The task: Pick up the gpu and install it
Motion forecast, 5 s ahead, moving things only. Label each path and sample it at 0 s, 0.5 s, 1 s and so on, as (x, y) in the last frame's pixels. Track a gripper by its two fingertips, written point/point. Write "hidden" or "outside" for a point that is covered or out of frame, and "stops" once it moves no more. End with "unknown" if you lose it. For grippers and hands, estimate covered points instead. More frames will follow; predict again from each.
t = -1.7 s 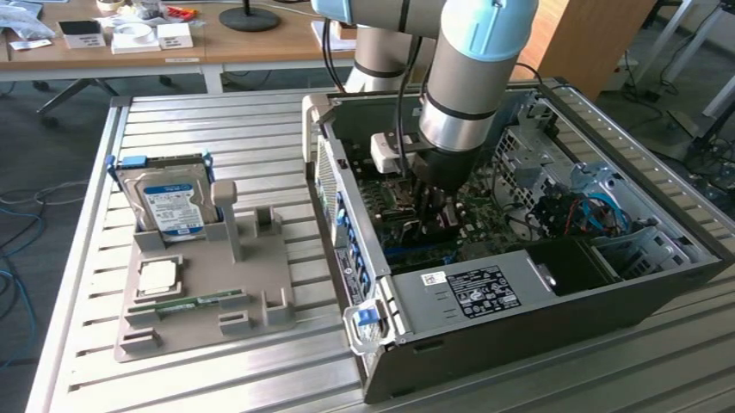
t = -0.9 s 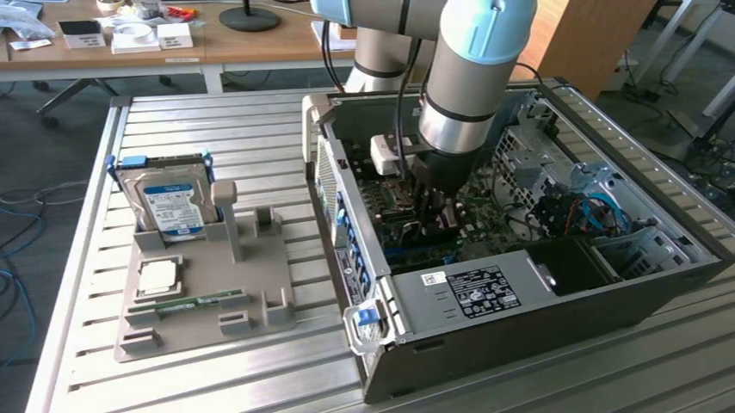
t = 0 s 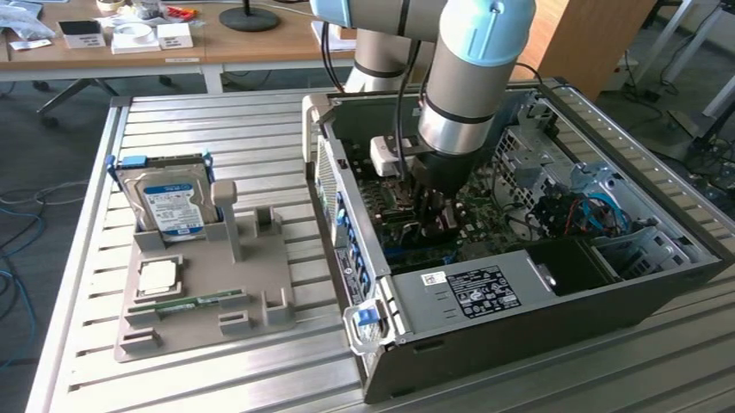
gripper: (416, 230)/(420, 239) (416, 230)/(420, 239) (415, 225)/(422, 243) (413, 221)/(424, 246) (413, 221)/(424, 246) (414, 218)/(425, 244) (416, 212)/(427, 238) (418, 205)/(429, 231) (420, 197)/(432, 223) (422, 189)/(435, 216) (424, 185)/(436, 212)

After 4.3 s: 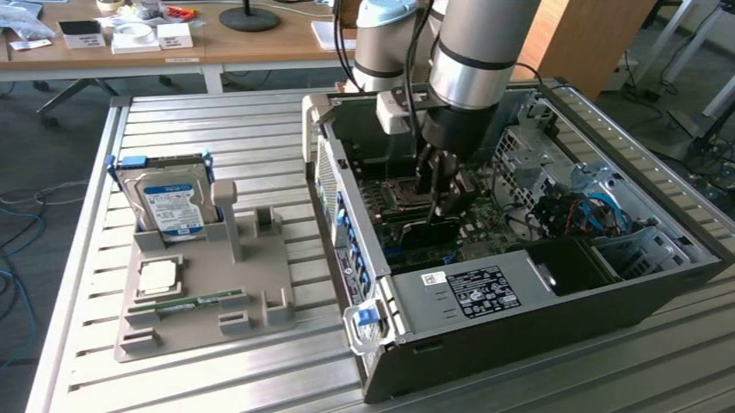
gripper: (422, 192)/(434, 219) (423, 186)/(436, 212) (424, 185)/(436, 212) (424, 185)/(436, 211) (423, 184)/(436, 211) (423, 184)/(436, 211) (423, 184)/(436, 211) (425, 190)/(433, 207) (427, 195)/(430, 202) stops

